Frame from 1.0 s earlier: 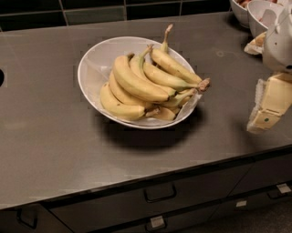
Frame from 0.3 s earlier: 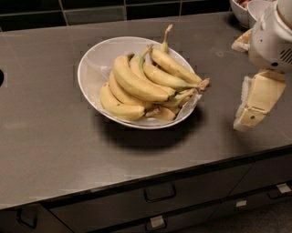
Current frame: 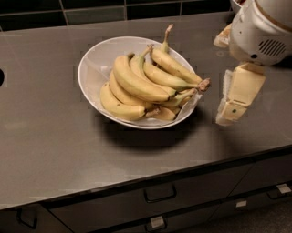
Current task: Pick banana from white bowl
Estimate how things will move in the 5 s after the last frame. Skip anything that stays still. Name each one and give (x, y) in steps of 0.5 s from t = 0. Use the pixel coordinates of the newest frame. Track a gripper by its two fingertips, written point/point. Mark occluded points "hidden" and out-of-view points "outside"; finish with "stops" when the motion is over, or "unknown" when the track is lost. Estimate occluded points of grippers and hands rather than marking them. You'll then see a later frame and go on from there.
robot gripper: (222, 123)/(216, 44) (198, 114)/(193, 41) (188, 111)/(185, 40) (162, 108)/(163, 48) (151, 106)/(154, 50) (144, 106)/(150, 53) (140, 104)/(148, 56) (137, 100)/(145, 60) (130, 100)/(140, 61) (127, 100)/(137, 64) (128, 96)/(138, 72)

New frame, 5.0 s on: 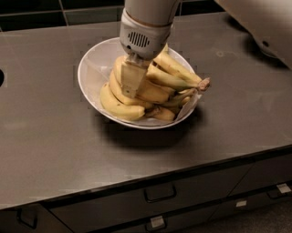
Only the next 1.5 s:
yellow banana: (137, 83) (137, 84) (135, 79) (135, 74)
robot gripper: (128, 96)/(138, 72) (129, 95)/(138, 75) (130, 94)/(137, 73) (132, 89)/(139, 68)

